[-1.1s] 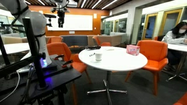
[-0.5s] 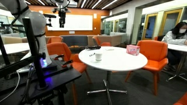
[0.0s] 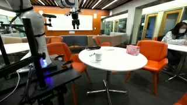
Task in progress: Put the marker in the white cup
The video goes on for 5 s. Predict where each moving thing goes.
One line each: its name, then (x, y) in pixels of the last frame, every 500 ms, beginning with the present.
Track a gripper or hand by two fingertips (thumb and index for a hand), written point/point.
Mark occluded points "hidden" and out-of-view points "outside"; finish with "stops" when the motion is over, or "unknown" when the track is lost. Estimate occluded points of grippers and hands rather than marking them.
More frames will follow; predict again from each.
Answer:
black and white marker: (92, 55) (92, 55) (92, 55) (92, 55) (92, 55) (92, 55) (92, 55) (92, 54) (94, 52) (99, 48) (100, 47)
gripper: (78, 29)/(75, 29) (88, 37)/(83, 37) (92, 43)/(87, 43) (93, 43)/(88, 43) (97, 49)/(92, 48) (98, 52)/(93, 52) (97, 54)/(93, 53) (95, 54)/(94, 53) (96, 51)/(95, 51) (103, 46)/(102, 46) (104, 45)/(103, 45)

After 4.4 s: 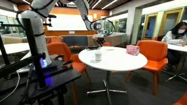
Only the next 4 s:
black and white marker: (99, 48) (100, 47) (100, 46) (101, 46) (101, 47) (100, 49) (100, 51) (98, 55) (99, 55)
human hand: (184, 44)/(184, 45) (184, 43)/(185, 45) (185, 43)/(186, 44) (184, 43)/(184, 45) (183, 44)/(183, 45) outside outside outside (181, 43)/(181, 44)
gripper: (102, 47)/(101, 46) (104, 45)/(103, 45) (104, 44)/(103, 44) (104, 43)/(102, 42) (104, 43)/(102, 43) (103, 45)/(102, 45) (102, 48)/(101, 48) (102, 48)/(97, 47) (97, 48)/(92, 47)

